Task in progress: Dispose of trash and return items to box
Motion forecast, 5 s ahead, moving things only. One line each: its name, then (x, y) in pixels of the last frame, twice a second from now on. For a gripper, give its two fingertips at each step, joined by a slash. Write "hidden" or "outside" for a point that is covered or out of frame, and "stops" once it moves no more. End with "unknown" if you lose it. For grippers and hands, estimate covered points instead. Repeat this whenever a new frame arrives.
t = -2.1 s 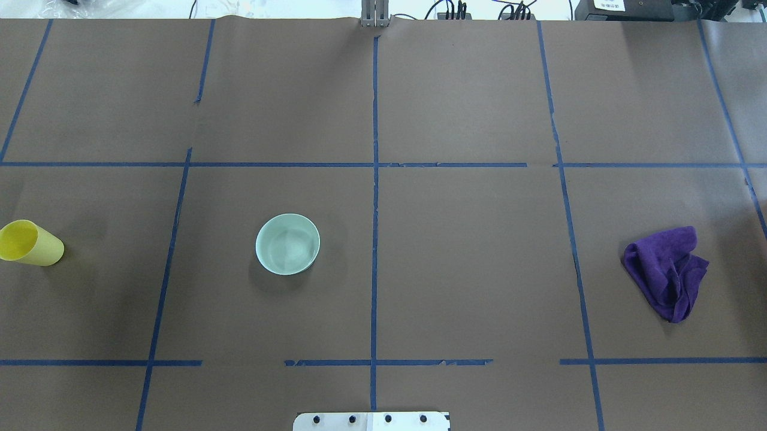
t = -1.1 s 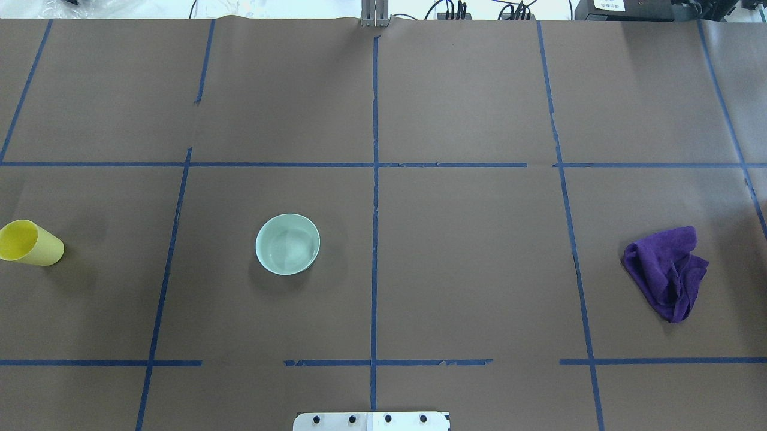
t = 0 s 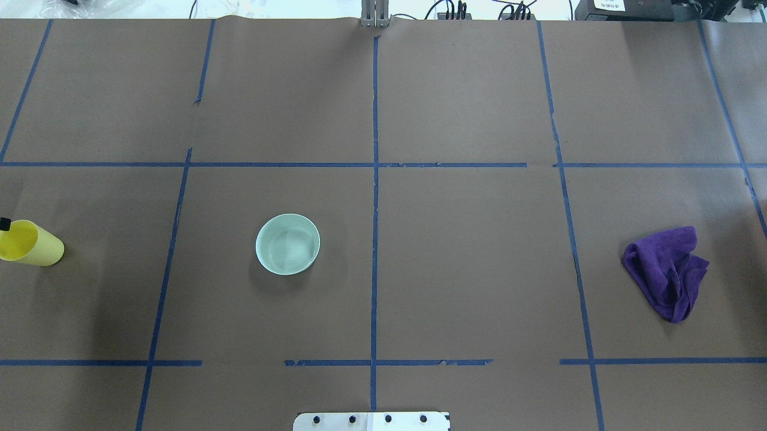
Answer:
robot's left gripper: outside/(9, 226) outside/(25, 239) outside/(31, 247) (21, 244)/(22, 244) (9, 236)/(10, 236) outside outside outside outside stops
robot's right gripper: outside outside outside outside outside outside outside (691, 219)/(735, 223) (645, 254)/(689, 255) (634, 275)/(677, 273) (635, 276)/(678, 274)

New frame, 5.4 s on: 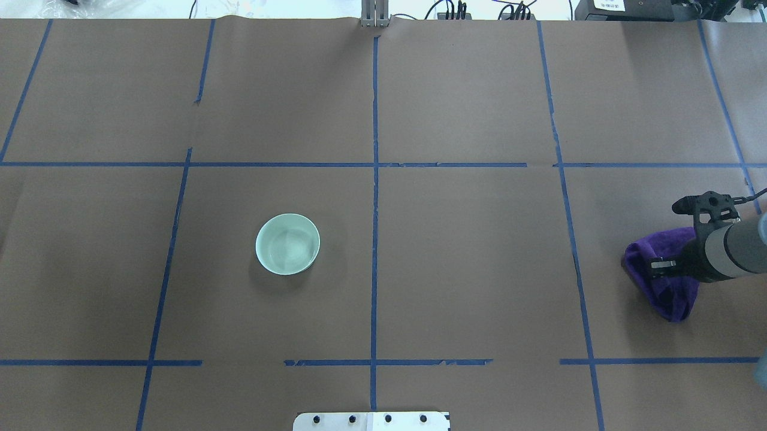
purple cloth: (665, 272) (669, 263) (671, 239) (692, 200) (718, 183) (730, 168) (738, 166) (740, 166) (742, 168) hidden hidden
robot's right gripper: (648, 272)/(666, 271) (670, 249)/(672, 249) (695, 217)/(697, 218) (738, 181)/(740, 181) outside outside outside outside outside outside outside

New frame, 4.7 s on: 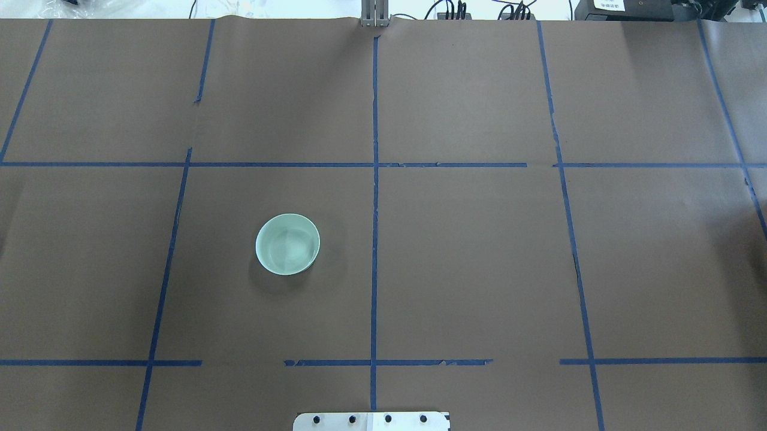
pale green bowl: (288, 244) (288, 244) (288, 244) (288, 244) (288, 244) (288, 244) (288, 244) (287, 244) (286, 244) (280, 228) (235, 183)
robot's left gripper: outside outside/(39, 153) (115, 204)/(152, 189) (155, 207)/(191, 191) (185, 208)/(223, 193) (221, 218)/(263, 206) (234, 236)/(278, 226) (241, 252)/(280, 244) (261, 250)/(266, 249) (252, 235)/(253, 235) (202, 180)/(204, 180)

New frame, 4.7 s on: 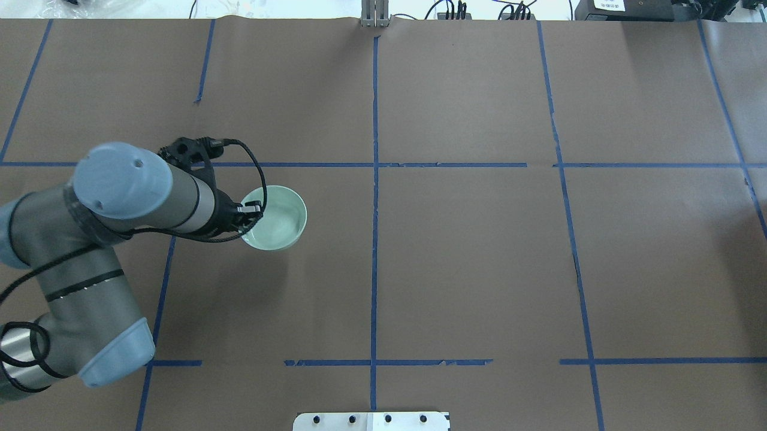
pale green bowl: (273, 218) (212, 164) hidden hidden hidden hidden hidden hidden hidden hidden hidden
robot's left gripper: (234, 213)/(236, 213) (179, 166)/(180, 166) (95, 138)/(97, 138) outside outside outside outside outside outside outside outside

